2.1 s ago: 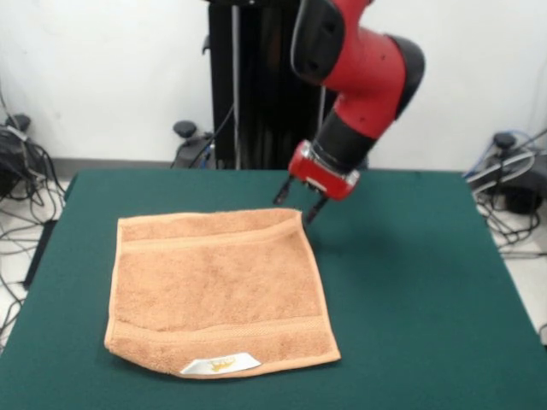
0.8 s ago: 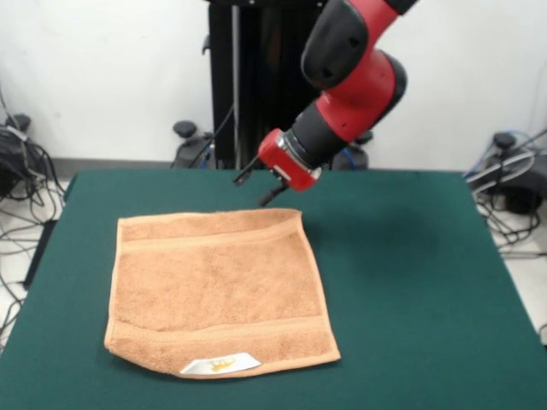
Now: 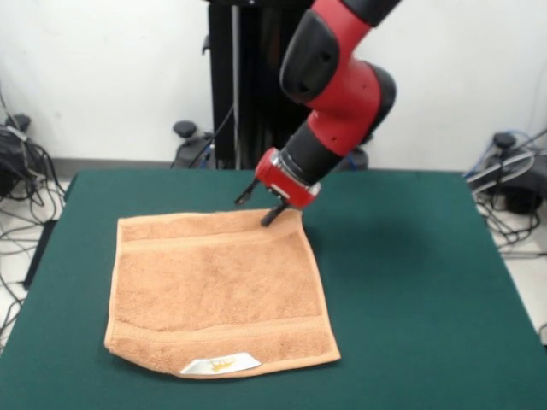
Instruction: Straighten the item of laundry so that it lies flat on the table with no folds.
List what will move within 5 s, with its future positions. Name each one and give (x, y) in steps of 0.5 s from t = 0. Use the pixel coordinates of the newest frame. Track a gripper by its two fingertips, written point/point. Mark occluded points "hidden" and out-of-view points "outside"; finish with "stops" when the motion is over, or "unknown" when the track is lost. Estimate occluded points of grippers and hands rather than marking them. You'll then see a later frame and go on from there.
orange towel: (217, 292) (217, 292) (217, 292) (217, 292) (217, 292) (217, 292) (214, 296) (211, 302) (212, 302) (219, 303) (227, 305)
gripper: (260, 223)/(241, 209) (269, 239)/(249, 228) (282, 243)/(261, 232) (281, 244)/(260, 233) (280, 252)/(258, 241) (292, 273)/(269, 262) (294, 296)/(270, 285) (293, 304)/(268, 293) (293, 304)/(269, 292) (305, 308)/(281, 297) (336, 319)/(310, 308)

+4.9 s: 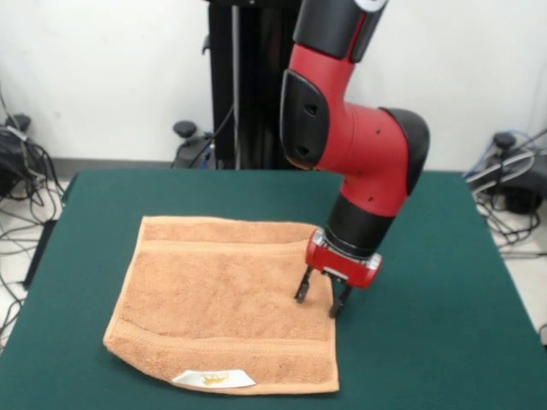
orange towel: (227, 305) (227, 305) (227, 305) (227, 305) (227, 305) (226, 305) (225, 306) (225, 306) (226, 306) (233, 308) (240, 309)
gripper: (331, 317)/(305, 306) (369, 329)/(343, 319) (382, 311)/(355, 302) (361, 283)/(333, 273) (337, 269)/(312, 258) (291, 268)/(267, 257) (264, 271)/(241, 261) (264, 273)/(240, 264) (267, 275)/(243, 266) (280, 279)/(256, 271) (316, 288)/(291, 282)

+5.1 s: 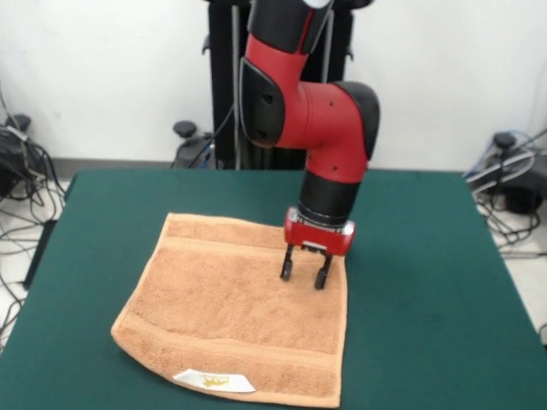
orange towel: (241, 309) (241, 309) (250, 308) (264, 302) (266, 301) stops
gripper: (316, 288)/(291, 282) (318, 289)/(292, 283) (327, 288)/(301, 283) (348, 273)/(323, 269) (354, 256)/(330, 253) (356, 257)/(332, 254) (356, 258)/(331, 255) (363, 241)/(340, 238) (373, 202)/(351, 200) (358, 185)/(337, 182) (309, 196)/(286, 189)

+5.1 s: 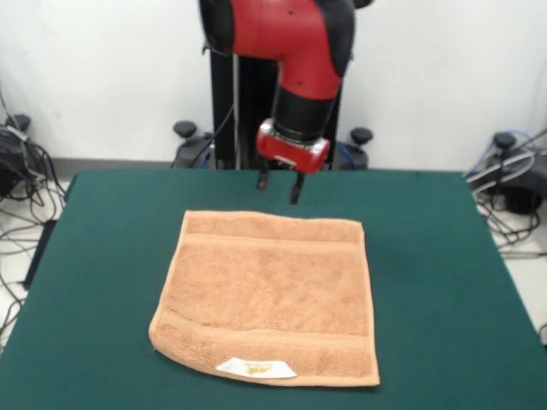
gripper: (293, 200)/(270, 192) (259, 259)/(234, 249) (256, 311)/(231, 301) (256, 298)/(231, 288) (257, 239)/(233, 232) (284, 218)/(261, 214) (304, 216)/(281, 213) (305, 224)/(283, 219) (304, 225)/(282, 219) (294, 217)/(271, 212) (266, 172)/(242, 165)

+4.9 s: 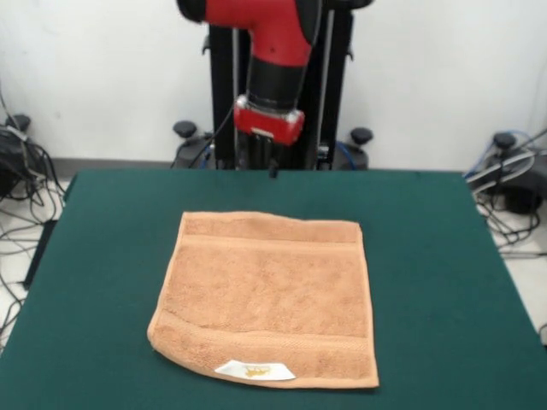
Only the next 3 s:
gripper: (270, 178)/(247, 171) (272, 171)/(248, 164) (291, 206)/(266, 198) (271, 240)/(246, 232) (267, 251)/(243, 244) (263, 247)/(239, 239) (272, 248)/(247, 240)

